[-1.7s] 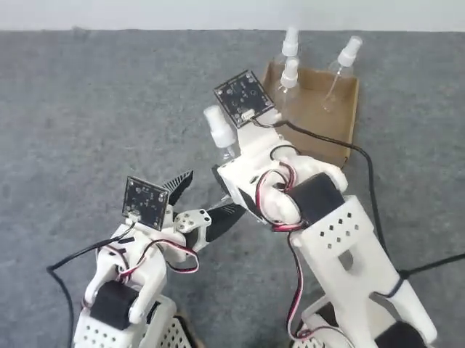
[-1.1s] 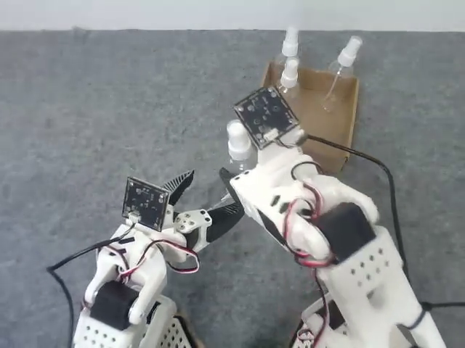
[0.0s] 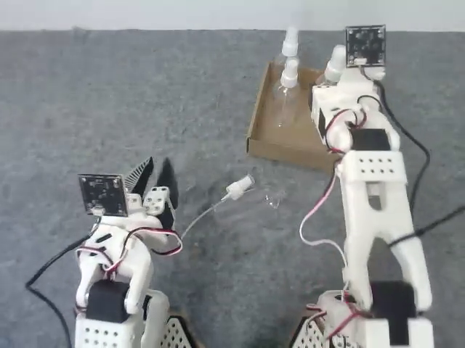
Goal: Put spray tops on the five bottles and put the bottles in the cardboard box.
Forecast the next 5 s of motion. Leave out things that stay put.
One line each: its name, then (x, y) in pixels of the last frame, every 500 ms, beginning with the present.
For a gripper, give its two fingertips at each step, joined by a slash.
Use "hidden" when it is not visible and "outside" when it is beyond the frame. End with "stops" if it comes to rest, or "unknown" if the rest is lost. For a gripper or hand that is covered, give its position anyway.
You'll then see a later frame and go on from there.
clear plastic bottle: (325, 105) (327, 109) (327, 112) (327, 112) (328, 111) (328, 112) (328, 112) (328, 112) (331, 112) (336, 112) (338, 112)
white spray top with tube: (331, 78) (334, 81) (334, 84) (334, 84) (335, 84) (334, 85) (334, 85) (334, 85) (338, 86) (342, 88) (342, 89)
left gripper: (152, 157)/(167, 158) (151, 157)/(160, 158) (150, 157)/(155, 158) stops
right gripper: (312, 93)/(342, 96) (314, 97)/(344, 101) (316, 101)/(346, 104) (316, 100)/(346, 104) (316, 99)/(346, 103) (315, 100)/(346, 104) (315, 100)/(346, 104) (315, 100)/(346, 104) (316, 100)/(352, 104) (317, 102)/(358, 105) (319, 100)/(362, 102)

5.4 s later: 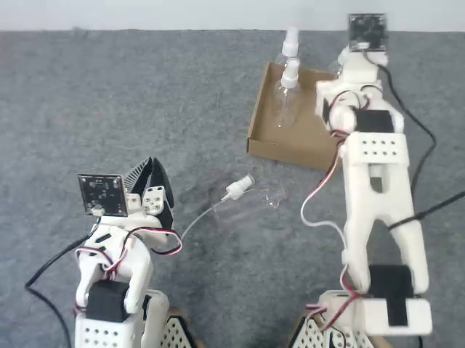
clear plastic bottle: (249, 207) (249, 207) (249, 207) hidden hidden hidden hidden (292, 204) (291, 208) hidden hidden
left gripper: (150, 157)/(155, 158) (150, 157)/(155, 158) (149, 157)/(154, 157) (149, 157)/(154, 157) (149, 157)/(154, 157) (149, 157)/(154, 157) (149, 157)/(154, 157) (149, 157)/(154, 157) (149, 157)/(154, 157) (148, 157)/(153, 157) (160, 161)/(168, 162)
right gripper: (321, 88)/(365, 91) (285, 127)/(323, 125) (248, 165)/(282, 159) (235, 186)/(264, 182) (238, 195)/(263, 198) (245, 203)/(266, 209) (273, 208)/(291, 201) (290, 216)/(306, 198) (287, 223)/(302, 202) (277, 216)/(297, 200) (337, 223)/(360, 207)

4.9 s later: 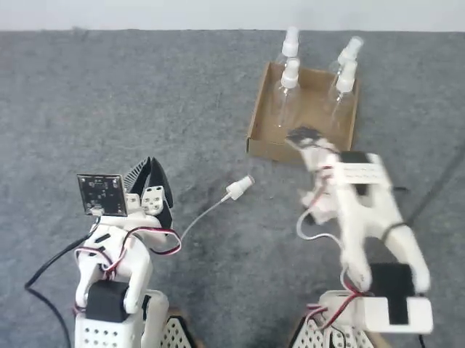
white spray top with tube: (222, 202) (222, 202) hidden (222, 202) (212, 205) (198, 211) (202, 216) (211, 219) stops
left gripper: (149, 157)/(154, 157) (201, 173)/(218, 180) (226, 185)/(246, 198) (230, 183)/(244, 194) (222, 184)/(231, 191) (203, 184)/(216, 189) (189, 179)/(210, 182) (180, 174)/(209, 177) stops
right gripper: (320, 217)/(341, 201) (397, 242)/(421, 226) (423, 246)/(447, 235) (424, 246)/(448, 236) (424, 246)/(448, 236) (410, 240)/(441, 229) (389, 197)/(425, 188) (360, 143)/(397, 136) (328, 118)/(369, 111) (321, 112)/(364, 104) (324, 108)/(361, 103)

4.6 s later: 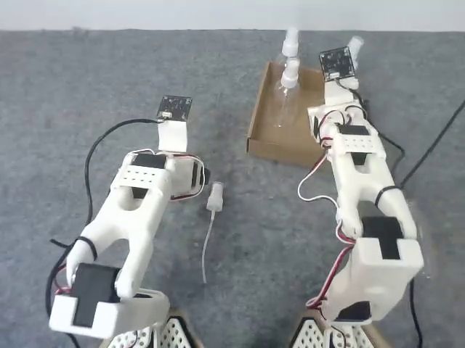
clear plastic bottle: (335, 86) (333, 84) (328, 80) (318, 75) (311, 76) (310, 83) (310, 90) (310, 94) stops
white spray top with tube: (346, 64) (343, 61) (335, 57) (318, 51) (309, 50) (310, 56) (312, 62) (313, 66) stops
right gripper: (320, 109)/(364, 102) (325, 108)/(361, 103) (327, 105)/(357, 102) (326, 101)/(353, 99) (326, 101)/(353, 99) (326, 100)/(354, 99) (327, 100)/(355, 99) (328, 99)/(356, 99) (330, 98)/(357, 99) (337, 93)/(365, 96) (333, 87)/(365, 89)

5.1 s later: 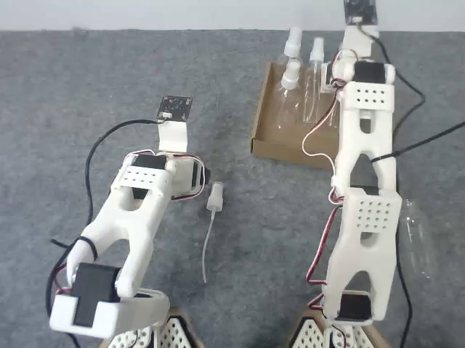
clear plastic bottle: (339, 102) (338, 102) (338, 102) (342, 102) (348, 101) (368, 103) (398, 130) (399, 158) stops
white spray top with tube: hidden hidden hidden hidden (348, 65) (366, 62) (386, 74) (388, 89) (391, 89) (394, 89) (396, 88)
right gripper: (329, 86)/(363, 87) (326, 95)/(359, 96) (325, 100)/(356, 101) (331, 100)/(358, 102) (338, 98)/(363, 101) (358, 99)/(383, 104) (388, 127)/(412, 136) (384, 151)/(410, 159) (358, 131)/(388, 136) (333, 112)/(365, 113) (316, 96)/(349, 95)

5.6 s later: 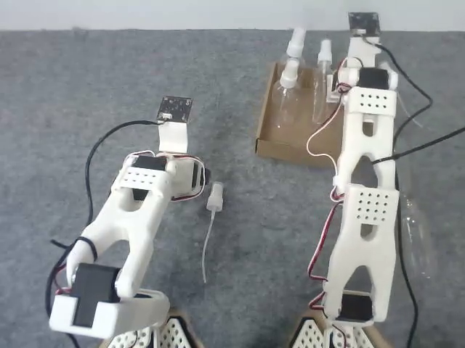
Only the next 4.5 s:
clear plastic bottle: (323, 96) (320, 96) (323, 96) (331, 98) (344, 93) (358, 88) (367, 100) (375, 116) (310, 192) (302, 211)
white spray top with tube: (324, 67) hidden (322, 68) (326, 70) (341, 65) (357, 60) (365, 70) (371, 84) (284, 147) (262, 159)
right gripper: (334, 96)/(367, 99) (308, 91)/(344, 91) (315, 99)/(347, 99) (320, 102)/(344, 101) (334, 97)/(358, 98) (347, 92)/(372, 95) (356, 103)/(381, 107) (363, 118)/(389, 123) (298, 200)/(324, 192) (288, 221)/(313, 209)

